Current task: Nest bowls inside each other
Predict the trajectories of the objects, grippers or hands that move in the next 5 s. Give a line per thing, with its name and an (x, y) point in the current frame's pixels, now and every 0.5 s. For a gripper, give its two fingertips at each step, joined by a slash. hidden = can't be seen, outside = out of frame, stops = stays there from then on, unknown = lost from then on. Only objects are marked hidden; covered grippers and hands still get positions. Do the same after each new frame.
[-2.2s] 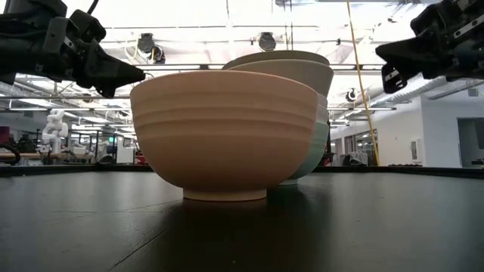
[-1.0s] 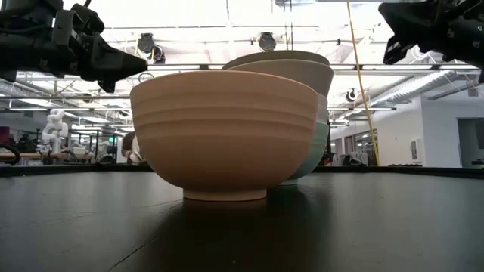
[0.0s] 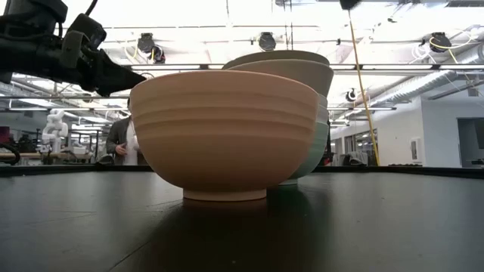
left gripper: (147, 80)/(144, 77) (146, 81)/(143, 78) (146, 82)/(143, 79) (142, 85)/(140, 82) (142, 86)/(140, 82) (141, 86)/(139, 83) (141, 86)/(139, 83) (141, 86)/(138, 82) (139, 87)/(137, 83) stops
right gripper: (343, 7)/(349, 7) outside outside outside (302, 30)/(314, 24) (283, 68)/(332, 34) (280, 70)/(331, 46) (278, 72)/(330, 58) (281, 50)/(327, 40) (285, 22)/(324, 15) (287, 5)/(321, 0)

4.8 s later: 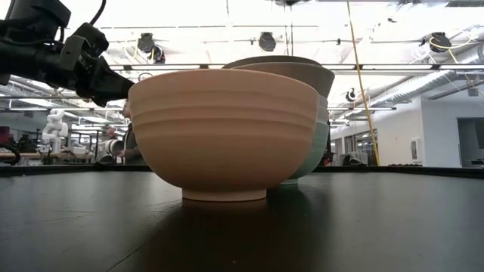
left gripper: (137, 88)/(135, 84) (137, 88)/(135, 84) (137, 88)/(134, 84) (136, 89)/(134, 85) (136, 89)/(134, 85) (137, 91)/(135, 87) (138, 91)/(135, 87) (140, 90)/(137, 86) (141, 72)/(137, 66) (143, 54)/(137, 46) (144, 36)/(137, 26)
right gripper: (287, 5)/(321, 0) outside outside outside (349, 29)/(374, 15) (358, 54)/(379, 42) (375, 47)/(396, 31) (387, 46)/(408, 29) (389, 47)/(412, 29) (392, 48)/(415, 29) (394, 48)/(419, 29)

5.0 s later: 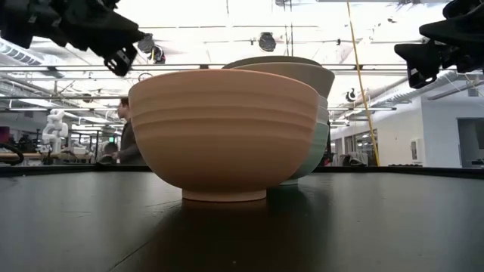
peach ribbed bowl: (224, 132) (224, 132) (224, 132) (223, 132) (220, 132) (171, 111) (153, 39) (163, 0) (163, 0) (168, 1) (193, 6)
left gripper: (144, 36)/(137, 26) (152, 57)/(140, 48) (160, 78)/(143, 70) (167, 97)/(147, 90) (168, 107)/(154, 102) (153, 74)/(146, 71) outside outside outside outside outside
right gripper: (394, 48)/(419, 29) (395, 50)/(421, 31) (396, 52)/(422, 33) (396, 54)/(424, 34) (397, 54)/(425, 35) (398, 55)/(426, 36) (397, 57)/(425, 37) stops

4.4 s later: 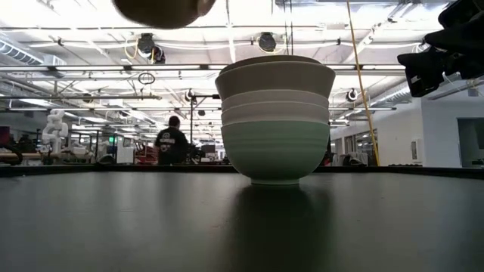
peach ribbed bowl: (163, 0) (188, 5) (213, 9) (238, 16) (259, 34) (266, 56) (270, 56) (272, 61) (273, 65) (277, 64) (277, 64)
left gripper: outside outside outside (225, 14)/(211, 29) (246, 29)/(234, 41) (262, 49)/(255, 55) (268, 48)/(260, 53) (275, 51)/(261, 55) (281, 54)/(261, 57) (276, 49)/(258, 52) (278, 47)/(259, 49)
right gripper: (397, 58)/(424, 39) (396, 59)/(424, 40) (396, 60)/(423, 41) (395, 60)/(423, 42) (395, 61)/(422, 43) (395, 65)/(422, 48) (395, 65)/(422, 49) (395, 67)/(422, 50) (395, 68)/(422, 51) (395, 72)/(422, 55) (395, 75)/(421, 58)

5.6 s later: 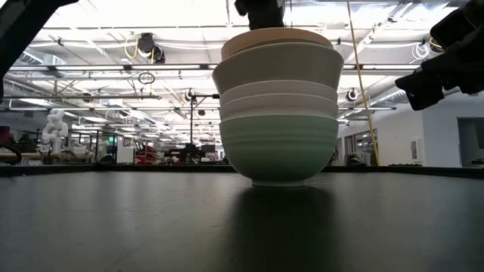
left gripper: (275, 45)/(259, 47) (283, 45)/(265, 46) outside (144, 27)/(138, 24) (125, 68)/(121, 60) (122, 88)/(118, 79) (121, 90)/(115, 82) (123, 91)/(117, 85) (125, 101)/(121, 96) (127, 112)/(124, 109) (127, 114)/(125, 111)
right gripper: (395, 82)/(420, 65) (396, 78)/(423, 60) (399, 72)/(428, 53) (400, 67)/(431, 49) (398, 66)/(428, 48) (395, 71)/(422, 54) (389, 69)/(412, 53) (375, 78)/(385, 70) (366, 86)/(374, 78) (359, 93)/(364, 85) (358, 98)/(363, 89)

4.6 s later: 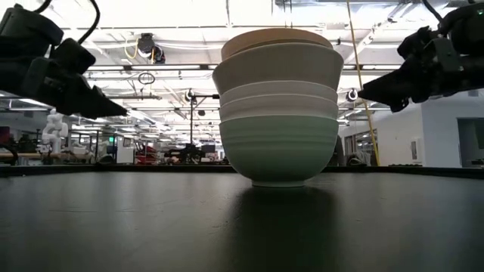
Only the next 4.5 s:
right gripper: (358, 94)/(363, 86) (358, 98)/(363, 90) (358, 101)/(364, 94) stops

